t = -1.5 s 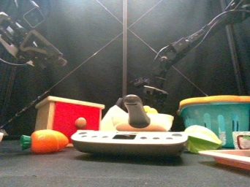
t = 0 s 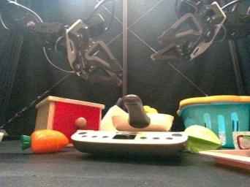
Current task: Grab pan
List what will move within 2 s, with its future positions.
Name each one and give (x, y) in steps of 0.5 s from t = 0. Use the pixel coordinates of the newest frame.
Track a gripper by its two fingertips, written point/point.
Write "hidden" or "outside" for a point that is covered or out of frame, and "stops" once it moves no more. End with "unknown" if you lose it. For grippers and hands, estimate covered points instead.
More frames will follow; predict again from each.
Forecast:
robot's left gripper: (121, 81)/(123, 68) (131, 107)/(137, 101) (129, 120)/(134, 116) (130, 123)/(135, 120) (132, 126)/(135, 124)
robot's right gripper: (166, 31)/(157, 50) (175, 32)/(165, 51) (176, 32)/(165, 52) (179, 38)/(168, 56) (179, 38)/(168, 56)

